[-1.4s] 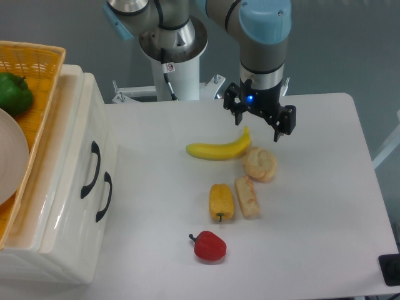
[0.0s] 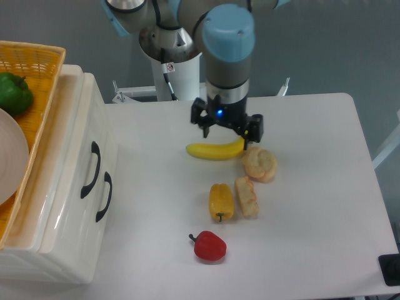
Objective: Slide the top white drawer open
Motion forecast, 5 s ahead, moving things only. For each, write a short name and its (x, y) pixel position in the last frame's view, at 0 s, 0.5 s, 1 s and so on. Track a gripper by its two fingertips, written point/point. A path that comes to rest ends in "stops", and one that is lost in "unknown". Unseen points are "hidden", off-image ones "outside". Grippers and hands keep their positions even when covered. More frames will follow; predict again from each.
gripper: (242, 146)/(205, 135) (209, 159)/(170, 154) (176, 173)/(137, 168) (153, 178)/(113, 174) (144, 176)/(104, 174) (138, 171)/(98, 168) (134, 171)/(94, 168) (134, 171)/(94, 168) (133, 173)/(94, 170) (134, 174)/(94, 171) (136, 175)/(96, 172)

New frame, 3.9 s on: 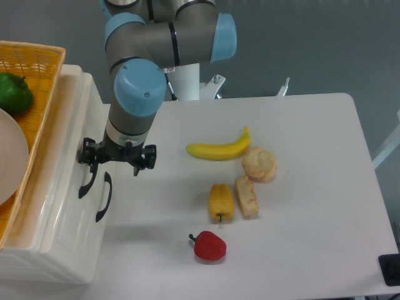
top white drawer: (46, 169) (47, 170) (49, 170) (50, 170) (54, 171) (62, 172) (72, 172) (83, 172) (91, 172) stops
gripper: (134, 172)/(94, 169) (134, 174)/(94, 171) (135, 175)/(96, 172) (139, 176)/(99, 173) (141, 177)/(101, 174) (151, 177)/(111, 175) (159, 177)/(120, 176) (172, 178)/(133, 176) (180, 177)/(141, 174) (188, 177)/(150, 173) (201, 178)/(161, 174)

